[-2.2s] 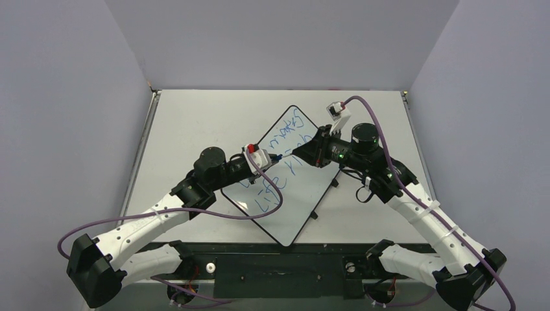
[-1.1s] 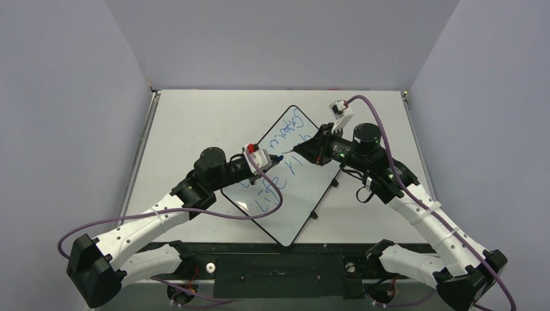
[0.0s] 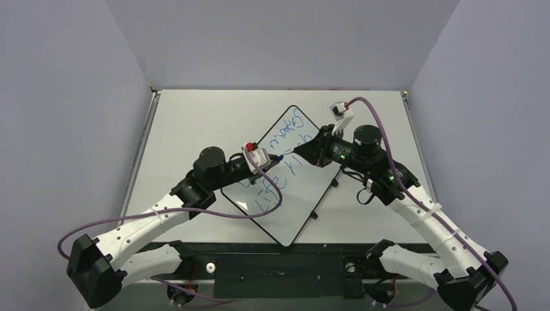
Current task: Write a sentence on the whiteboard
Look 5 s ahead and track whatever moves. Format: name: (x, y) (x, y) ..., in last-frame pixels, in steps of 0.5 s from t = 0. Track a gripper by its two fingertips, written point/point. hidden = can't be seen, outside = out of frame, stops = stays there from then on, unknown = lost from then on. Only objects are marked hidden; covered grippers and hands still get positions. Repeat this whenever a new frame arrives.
white marker pen: (301, 149) (299, 151) (295, 152) (291, 154) (288, 157) (285, 156) (283, 151) (299, 149) (337, 148) (354, 158) hidden
blue marker cap: (279, 158) (279, 158) (278, 159) (276, 162) (277, 166) (278, 170) (282, 170) (299, 166) (334, 161) (350, 170) hidden
robot's left gripper: (277, 156)/(279, 159) (277, 156)/(279, 159) (278, 156)/(279, 159) (276, 160)/(277, 163) (276, 164)/(277, 167) (280, 170)/(280, 173) (283, 165)/(283, 168) (269, 142)/(273, 159) (233, 137)/(248, 150) (199, 162)/(218, 167) (195, 167)/(214, 172)
robot's right gripper: (295, 149)/(297, 149) (295, 150)/(297, 150) (290, 152)/(293, 151) (282, 156)/(284, 155) (280, 160)/(282, 159) (277, 164)/(279, 162) (272, 156)/(274, 154) (284, 160)/(286, 159) (331, 141)/(334, 141) (370, 150)/(372, 151) (369, 132)/(371, 133)

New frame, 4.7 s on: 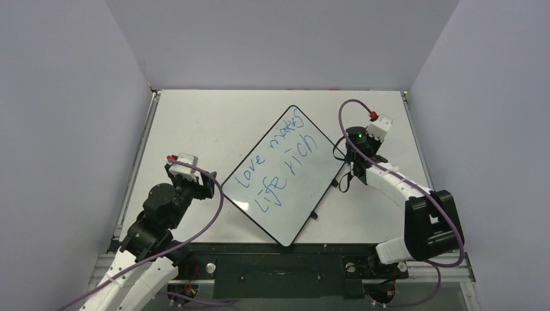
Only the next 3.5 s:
white marker pen: (353, 163) hidden (369, 162) (371, 163) stops
blue marker cap: (350, 175) hidden (365, 172) (368, 174) (370, 177) (370, 177) (370, 177) hidden
robot's left gripper: (195, 166)/(214, 171) (194, 167)/(213, 172) (199, 167)/(218, 172) (200, 167)/(218, 172) (200, 167)/(219, 172) (197, 160)/(218, 166) (194, 154)/(221, 161) (189, 156)/(216, 162)
robot's right gripper: (371, 143)/(373, 144) (367, 123)/(369, 124) (370, 151)/(372, 151) (360, 160)/(379, 163) (359, 123)/(385, 129) (359, 121)/(387, 128) (355, 154)/(378, 161) (352, 158)/(374, 164)

